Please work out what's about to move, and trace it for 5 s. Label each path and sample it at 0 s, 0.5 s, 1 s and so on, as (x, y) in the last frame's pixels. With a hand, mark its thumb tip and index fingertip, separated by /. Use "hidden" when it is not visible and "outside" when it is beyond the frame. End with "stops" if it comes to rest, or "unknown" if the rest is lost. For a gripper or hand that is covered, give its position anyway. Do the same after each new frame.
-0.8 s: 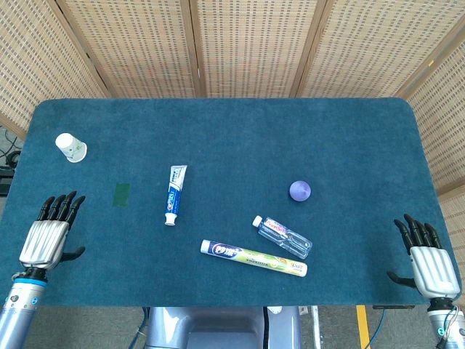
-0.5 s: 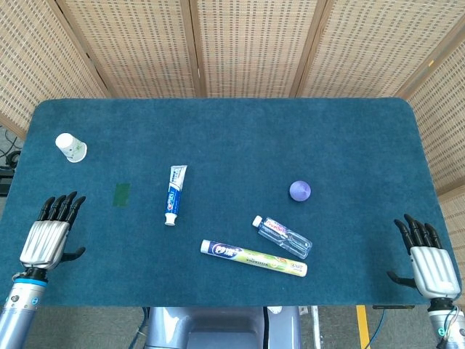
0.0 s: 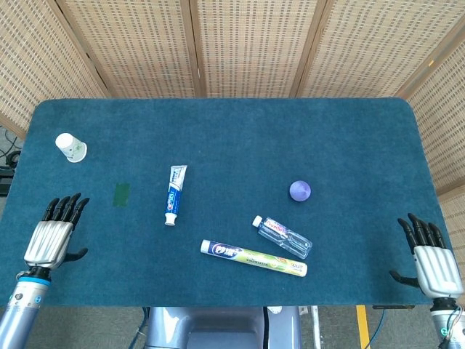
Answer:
left robot hand: (87, 249)/(89, 198) (87, 247)/(89, 196) (91, 238)/(93, 189) (103, 223)/(107, 177) (113, 214)/(119, 171) (118, 211)/(126, 170) (118, 210)/(126, 170) (119, 208)/(128, 169) (118, 205)/(128, 167) (120, 200)/(129, 164) (121, 200)/(128, 174)

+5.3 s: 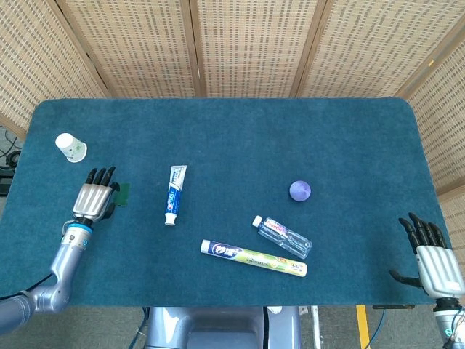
green tape strip: (121, 194) (121, 194) (121, 194) (121, 194) (121, 194) (121, 194) (121, 194) (122, 193) (122, 191) (121, 188) (118, 169)
left robot hand: (114, 204)/(118, 188) (112, 206)/(115, 190) (117, 206)/(121, 190) (118, 206)/(122, 189) (119, 205)/(123, 191) (118, 204)/(122, 191) (120, 203)/(123, 193) (119, 202)/(122, 194) (117, 200)/(119, 194) (117, 189)/(119, 184) (112, 170)/(113, 165)

